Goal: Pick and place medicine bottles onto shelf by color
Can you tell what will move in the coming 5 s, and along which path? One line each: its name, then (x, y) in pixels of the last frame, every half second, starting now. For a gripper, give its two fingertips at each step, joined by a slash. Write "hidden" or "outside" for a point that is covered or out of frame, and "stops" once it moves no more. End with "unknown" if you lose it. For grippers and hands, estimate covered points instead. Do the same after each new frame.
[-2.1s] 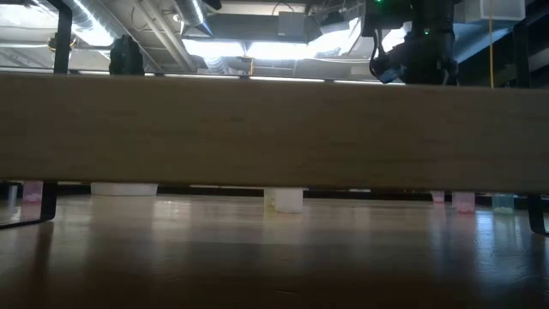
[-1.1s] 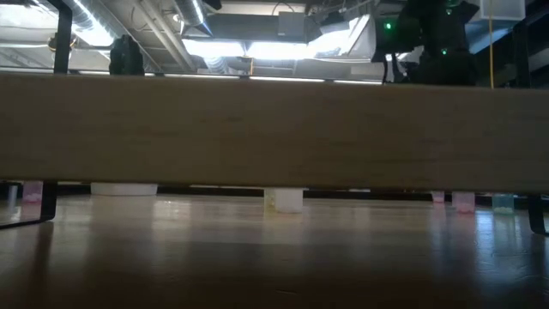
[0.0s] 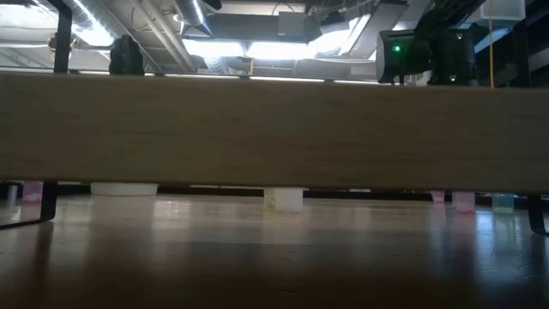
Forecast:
pink medicine bottle: (463, 187) (462, 187) (462, 186) (466, 184) hidden hidden (393, 92) (372, 80) (391, 60) (425, 15) (468, 15)
right gripper: (454, 173)/(474, 171) (455, 173)/(470, 171) (456, 173)/(467, 171) (458, 170)/(468, 168) (443, 149)/(453, 147) (425, 111)/(435, 107) (400, 86)/(396, 83) (373, 68)/(365, 65) (380, 43)/(388, 37) outside outside

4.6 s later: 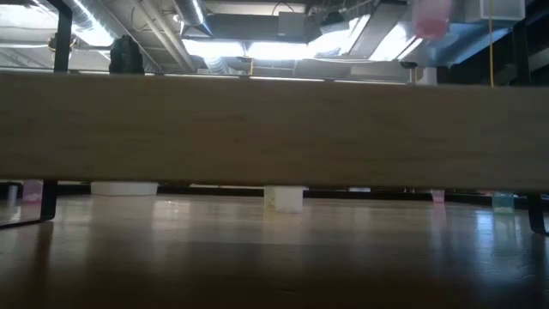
pink medicine bottle: (432, 4) (476, 17) (527, 13) hidden hidden hidden hidden hidden hidden hidden hidden

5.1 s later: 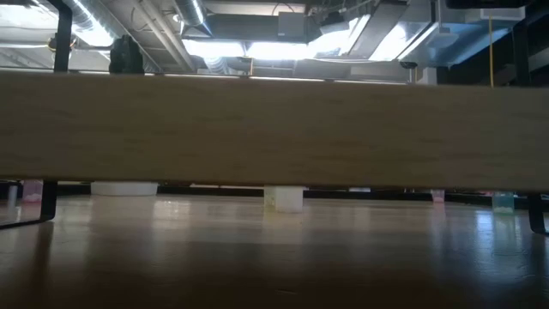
right gripper: outside outside outside outside outside outside outside (407, 40)/(401, 31) (447, 85)/(457, 77) (468, 118)/(485, 111) (476, 140)/(496, 135)

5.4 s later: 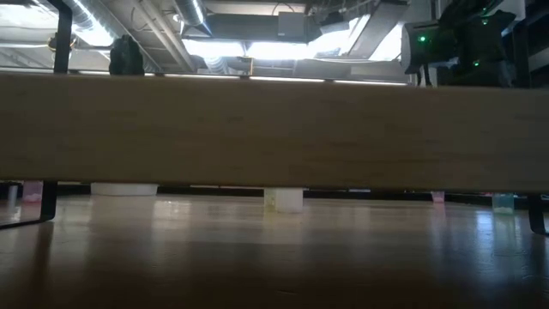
teal medicine bottle: (503, 189) (503, 189) (505, 189) (506, 189) (506, 189) (506, 189) (505, 189) hidden hidden hidden (366, 183)
right gripper: (483, 158)/(505, 154) (482, 160)/(504, 155) (492, 172)/(513, 169) (495, 177)/(514, 175) (497, 177)/(512, 175) (500, 177)/(511, 175) (499, 177)/(509, 175) (482, 160)/(492, 157) (428, 136)/(438, 133) (372, 146)/(381, 143) (360, 170)/(369, 168)

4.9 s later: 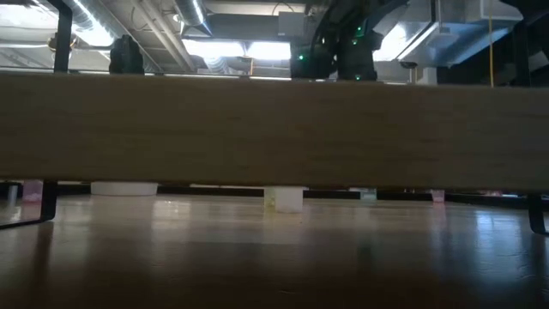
teal medicine bottle: (367, 182) (361, 185) stops
left gripper: outside outside outside outside outside outside (279, 56)/(286, 37) (280, 50)/(286, 31) (280, 45)/(286, 24) (260, 11)/(262, 0) (245, 5)/(247, 0)
right gripper: (361, 169)/(370, 167) (356, 172)/(364, 170) (351, 169)/(360, 166) (348, 144)/(359, 139) (351, 89)/(359, 82) (361, 41)/(363, 31) (365, 33)/(369, 23) (361, 56)/(369, 48) (357, 80)/(370, 74) (348, 108)/(378, 106) (330, 142)/(380, 140)

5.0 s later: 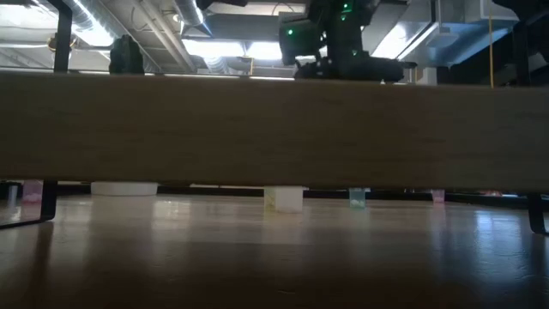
left gripper: (245, 5)/(247, 0) (244, 8)/(245, 0) (242, 10)/(244, 0) (241, 12)/(243, 0) (240, 13)/(242, 0) stops
right gripper: (330, 142)/(380, 140) (325, 145)/(370, 144) (324, 146)/(366, 144) (330, 142)/(371, 140) (337, 138)/(376, 136) (341, 143)/(378, 141) (344, 150)/(379, 148) (347, 156)/(378, 155) (347, 161)/(376, 160) (347, 166)/(374, 166) (347, 169)/(371, 169)

